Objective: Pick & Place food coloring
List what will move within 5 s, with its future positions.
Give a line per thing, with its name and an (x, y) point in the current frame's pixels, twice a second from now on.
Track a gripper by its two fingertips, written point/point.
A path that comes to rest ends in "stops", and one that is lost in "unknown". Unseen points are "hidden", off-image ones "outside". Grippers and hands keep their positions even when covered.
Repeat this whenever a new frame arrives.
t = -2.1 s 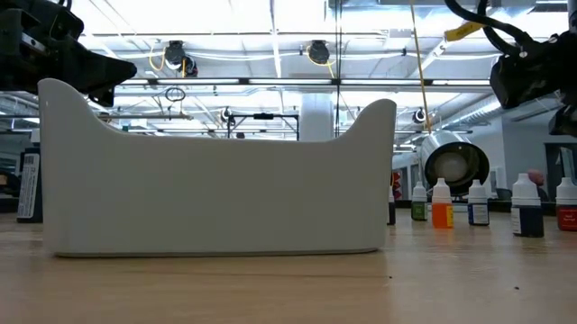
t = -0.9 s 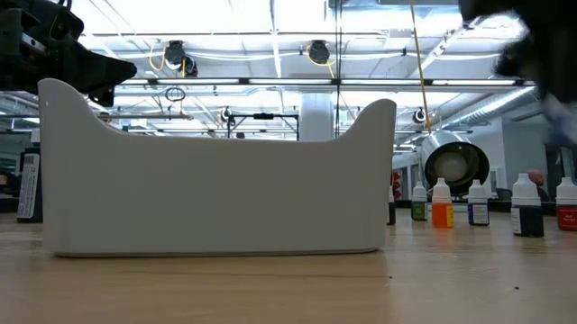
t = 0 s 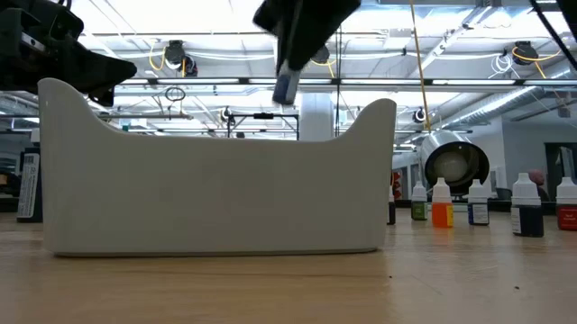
white plastic caddy: (217, 182) (217, 182) (218, 182) (226, 176) (231, 175) (230, 182) stops
robot's right gripper: (286, 78)/(282, 81) (298, 173)/(293, 174) (295, 202)/(289, 202) (302, 209)/(288, 208) (303, 209)/(288, 208) (299, 189)/(284, 190) (336, 103)/(324, 108) (481, 83)/(472, 85) (548, 151)/(537, 151) (572, 176)/(559, 175) (571, 194)/(558, 193)

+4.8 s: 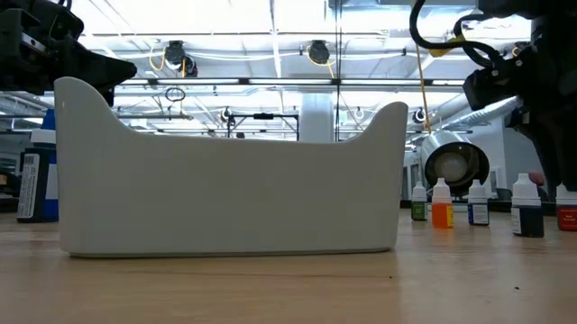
white plastic caddy: (230, 182) (230, 182) (230, 182) (230, 182) (230, 182) (230, 182) (230, 182) (230, 182) (231, 182) (245, 182) (249, 182)
red food coloring bottle: (568, 206) (568, 206) (564, 201) (504, 141) (383, 58) (329, 63) hidden hidden hidden hidden hidden
robot's right gripper: (573, 190)/(560, 189) (571, 198)/(559, 197) (573, 198)/(569, 198) (513, 143)/(509, 145) (373, 28)/(369, 32) (317, 83)/(312, 85) (321, 154)/(316, 155) (328, 193)/(323, 193) (331, 200)/(325, 200) (336, 203)/(326, 202) (325, 166)/(314, 168)

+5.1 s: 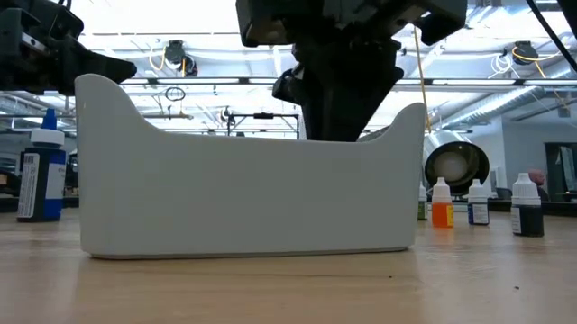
white plastic caddy: (249, 182) (258, 182) (265, 182) stops
robot's right gripper: (328, 167)/(318, 169) (335, 184)/(326, 184) (348, 206)/(339, 206) (346, 208)/(336, 207) (348, 199)/(328, 198) (401, 78)/(383, 93) (521, 145)/(497, 151) (535, 189)/(509, 189) (523, 187)/(500, 189) (530, 197)/(507, 196) (541, 203)/(516, 203)

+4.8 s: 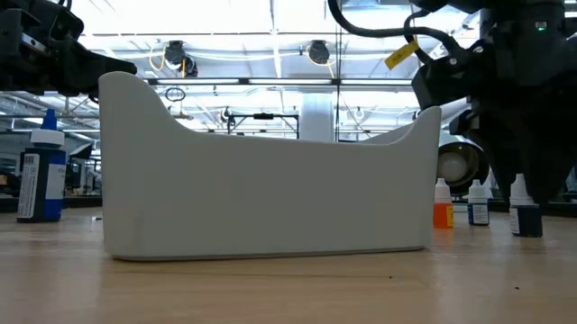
black food coloring bottle: (525, 207) (523, 202) (521, 197) (469, 158) (385, 95) (340, 95) (323, 138) hidden hidden hidden hidden
robot's right gripper: (537, 204)/(513, 203) (545, 203)/(519, 204) (528, 202)/(520, 202) (444, 97)/(439, 101) (369, 60)/(365, 63) (319, 62)/(315, 65) (315, 140)/(311, 141) (315, 156)/(310, 157) (331, 193)/(326, 193) (332, 201)/(327, 201) (326, 200)/(317, 200)

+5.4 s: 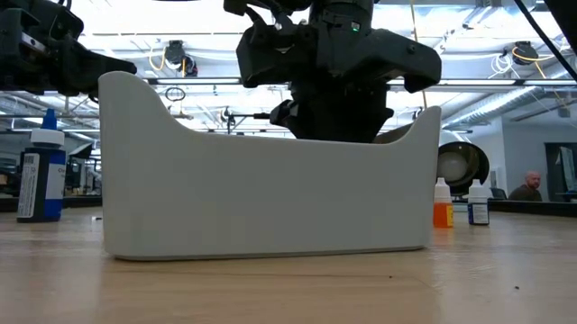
blue food coloring bottle: (478, 204) (478, 204) (478, 204) (478, 204) (478, 204) (478, 204) (478, 204) (478, 204) (467, 187) (448, 158) (383, 82)
robot's right gripper: (329, 198)/(315, 197) (325, 183)/(308, 184) (353, 100)/(338, 108) (450, 114)/(440, 117) (472, 170)/(461, 170) (480, 191)/(468, 190) (479, 191)/(467, 190) (478, 196)/(467, 195) (475, 195)/(471, 195) (443, 144)/(440, 146) (381, 68)/(378, 71)

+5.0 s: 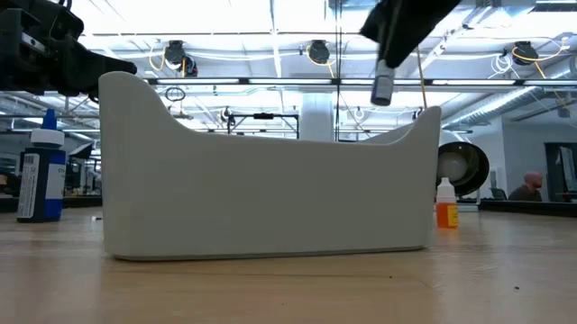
blue food coloring bottle: (383, 82) (363, 108) hidden hidden hidden hidden hidden hidden hidden hidden hidden
robot's right gripper: (381, 68)/(378, 71) (360, 91)/(356, 95) (350, 122)/(346, 125) (359, 174)/(353, 175) (347, 182)/(342, 182) (345, 186)/(340, 186) (351, 184)/(334, 186) (355, 63)/(339, 77) (432, 140)/(415, 138) (463, 191)/(443, 187) (451, 194)/(433, 191)

